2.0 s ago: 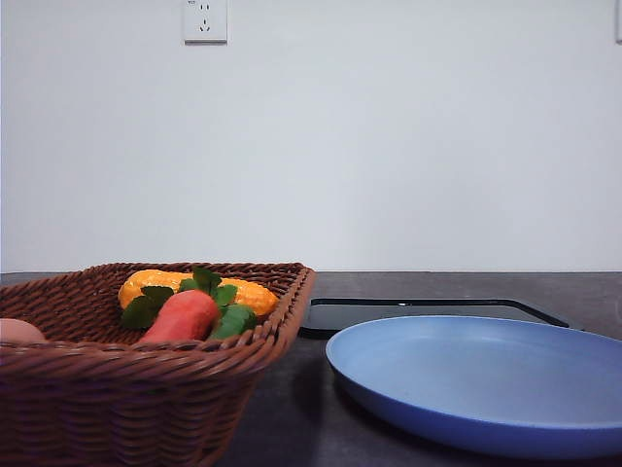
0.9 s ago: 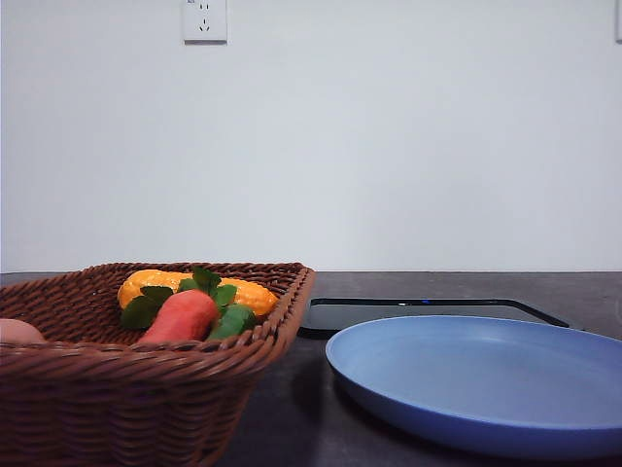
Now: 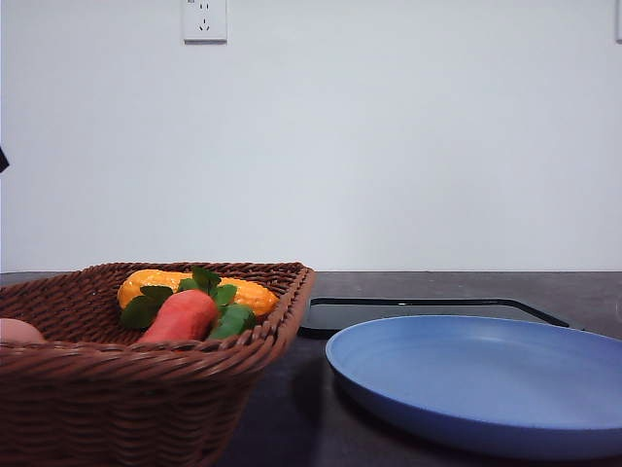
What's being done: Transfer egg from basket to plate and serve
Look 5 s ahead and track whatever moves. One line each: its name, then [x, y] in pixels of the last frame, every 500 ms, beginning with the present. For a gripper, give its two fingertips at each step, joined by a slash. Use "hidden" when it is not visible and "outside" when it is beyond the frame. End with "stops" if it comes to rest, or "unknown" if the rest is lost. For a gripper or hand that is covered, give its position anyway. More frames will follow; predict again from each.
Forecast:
brown egg: [12, 345] [12, 345] [12, 345] [12, 345] [12, 345] [12, 345] [12, 345] hidden hidden [206, 163] [352, 108]
blue plate: [496, 385] [496, 385] [488, 383] [488, 338] [518, 264] [520, 264] [521, 263] [520, 260] [516, 256] [492, 244] [439, 234]
robot's left gripper: [1, 171]/[10, 165] outside/[30, 159] outside/[30, 159] outside/[38, 158] [27, 199]/[76, 172] [11, 312]/[67, 313] outside/[42, 376] outside/[13, 388] [18, 357]/[33, 360] [232, 129]/[245, 125] [357, 122]/[372, 116]
robot's right gripper: [614, 232]/outside [616, 331]/outside [608, 368]/[608, 368] [601, 321]/[601, 321] outside outside outside outside outside [604, 237]/[604, 237] [543, 231]/[543, 231]

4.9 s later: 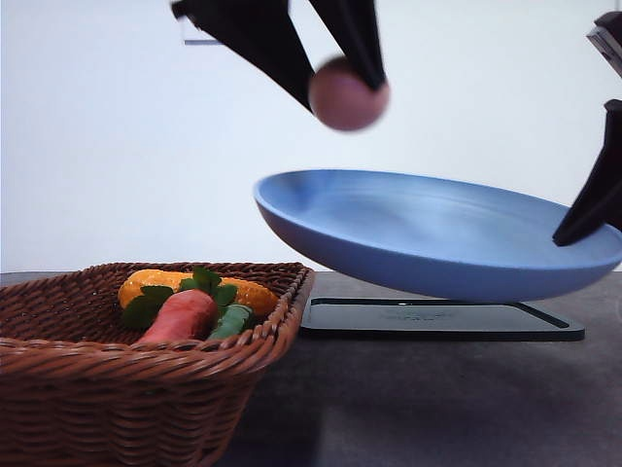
brown egg: [349, 94] [367, 191] [368, 199] [369, 206] [409, 239] [455, 275] [479, 293] [482, 292] [485, 292] stops
blue plate: [439, 234] [436, 233] [438, 240] [441, 246] [437, 267] [432, 289] [429, 301] stops
robot's left gripper: [345, 99]/[359, 93] [366, 197]/[382, 195] [355, 208]/[395, 204] [346, 224]/[404, 221] [282, 47]/[331, 28] outside outside outside [104, 27]/[104, 27] [46, 94]/[46, 94] [23, 117]/[23, 117]
robot's right gripper: [551, 234]/[551, 234] [541, 231]/[541, 231] [544, 236]/[544, 236] [548, 240]/[548, 240] [552, 268]/[552, 268] [521, 285]/[521, 285] [490, 299]/[507, 312] [497, 248]/[507, 255] [493, 120]/[493, 120] [505, 53]/[505, 53] [543, 111]/[543, 111]

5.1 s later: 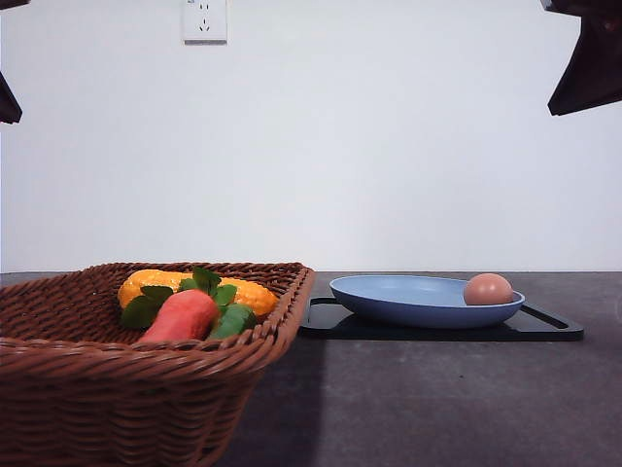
robot's left gripper: [23, 117]/[23, 117] [15, 101]/[15, 101] outside outside outside stops
robot's right gripper: [542, 103]/[542, 103] [541, 100]/[541, 100] [541, 100]/[541, 100] [541, 100]/[541, 100] [541, 100]/[541, 100] [541, 100]/[541, 100] [604, 26]/[604, 26] outside outside outside outside

